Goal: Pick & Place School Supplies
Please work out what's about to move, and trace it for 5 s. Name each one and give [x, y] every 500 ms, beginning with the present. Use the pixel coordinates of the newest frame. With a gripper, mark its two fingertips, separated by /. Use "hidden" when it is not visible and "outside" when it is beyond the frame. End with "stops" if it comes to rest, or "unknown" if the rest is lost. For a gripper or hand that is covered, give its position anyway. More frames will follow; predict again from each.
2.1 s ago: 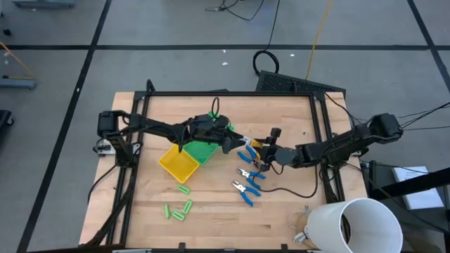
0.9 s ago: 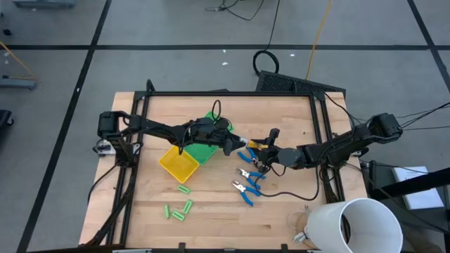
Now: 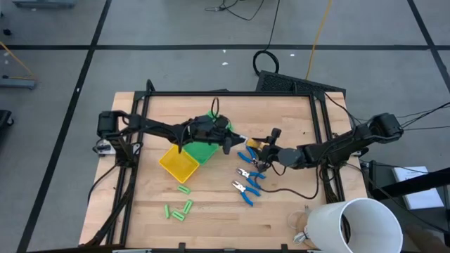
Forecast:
yellow and white battery pack: [250, 141] [237, 136] [214, 127] [215, 126] [215, 126] [217, 128] stops
robot's left gripper: [244, 137]/[245, 139] [232, 131]/[232, 132] [213, 118]/[214, 118] [212, 121]/[213, 122] [212, 121]/[213, 121] [213, 125]/[215, 125] [213, 122]/[215, 123] [213, 124]/[214, 125] [213, 128]/[214, 129] stops
robot's right gripper: [250, 145]/[253, 138] [261, 142]/[266, 133] [267, 140]/[271, 131] stops

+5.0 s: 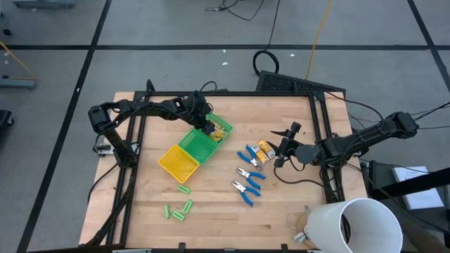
robot's left gripper: [213, 129]/[215, 131] [213, 130]/[215, 132] [211, 125]/[217, 128] [209, 104]/[214, 110] [213, 114]/[216, 126] stops
robot's right gripper: [267, 139]/[271, 131] [267, 139]/[271, 131] [267, 140]/[271, 131] [267, 139]/[271, 131] [264, 150]/[268, 143] [267, 150]/[271, 145] [265, 159]/[268, 153] [265, 160]/[267, 156] [263, 159]/[265, 156] [264, 151]/[266, 148] [260, 146]/[261, 142]

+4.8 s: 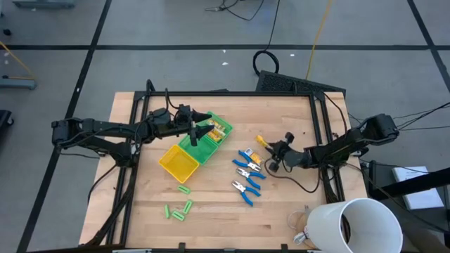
yellow and white battery pack: [264, 143] [255, 150] [255, 156] [255, 157] [254, 158] [253, 160] [253, 160] [252, 161] [250, 161] [250, 160] [250, 157]
robot's left gripper: [212, 116]/[215, 126] [216, 124]/[218, 134] [229, 138]/[231, 150] [243, 149]/[243, 161] [244, 152]/[244, 163] [243, 150]/[244, 161] [246, 152]/[247, 165] [248, 153]/[249, 165] [250, 153]/[251, 163] [250, 156]/[251, 162] [250, 157]/[250, 161]
robot's right gripper: [264, 147]/[266, 144] [255, 154]/[256, 150] [256, 160]/[256, 156] [256, 162]/[256, 158] [254, 163]/[254, 158] stops

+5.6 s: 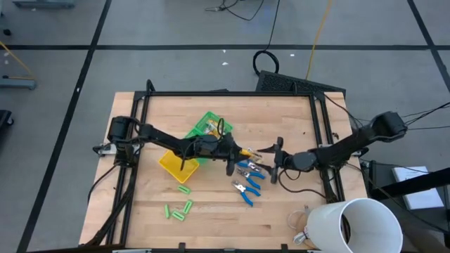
yellow and white battery pack: [250, 153] [242, 144] [220, 127] [213, 122] [212, 125] [214, 128] stops
robot's left gripper: [250, 153]/[250, 156] [245, 144]/[246, 147] [222, 127]/[224, 129] [217, 120]/[218, 121] [215, 123]/[217, 124] [216, 124]/[218, 126] [215, 125]/[217, 126] [214, 125]/[217, 126] [214, 125]/[217, 127] [213, 123]/[220, 127] [212, 112]/[217, 116]
robot's right gripper: [254, 163]/[256, 151] [262, 160]/[265, 149] stops

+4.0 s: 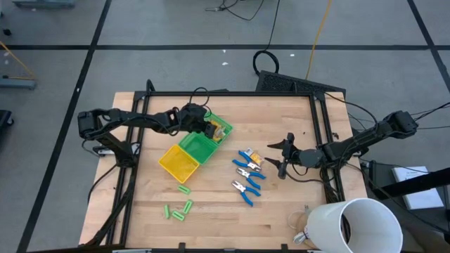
robot's left gripper: [214, 125]/[217, 127] [213, 123]/[220, 127] [212, 112]/[217, 116] [211, 107]/[215, 114] [201, 125]/[203, 138] [198, 130]/[200, 142] stops
robot's right gripper: [264, 157]/[267, 146] [264, 157]/[267, 146] [264, 157]/[267, 146] [264, 157]/[267, 146] [262, 173]/[262, 161] [257, 166]/[261, 156] [254, 160]/[259, 151] stops

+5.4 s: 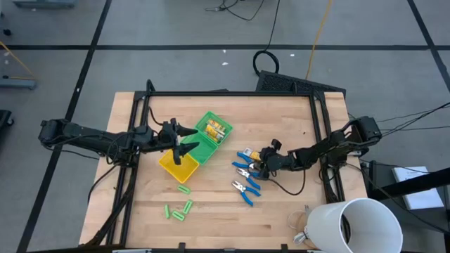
yellow and white battery pack: [253, 155] [251, 150] [250, 156] [251, 156] [252, 155] [253, 155] [246, 146] [233, 136] [222, 127] [217, 123] [217, 124]
robot's left gripper: [199, 131]/[200, 143] [203, 133]/[205, 143] [221, 140]/[224, 148] [247, 153]/[249, 160] [251, 154]/[253, 160] [252, 154]/[252, 157] [246, 144]/[247, 146] [235, 138]/[236, 140] [223, 127]/[224, 129] [214, 121]/[215, 122] [215, 123]/[216, 124]
robot's right gripper: [255, 158]/[257, 152] [252, 153]/[254, 147] [252, 158]/[254, 151] [254, 158]/[256, 152] [255, 157]/[257, 151] [255, 157]/[257, 151] [255, 157]/[260, 147] [268, 150]/[273, 142] [272, 151]/[276, 143] stops

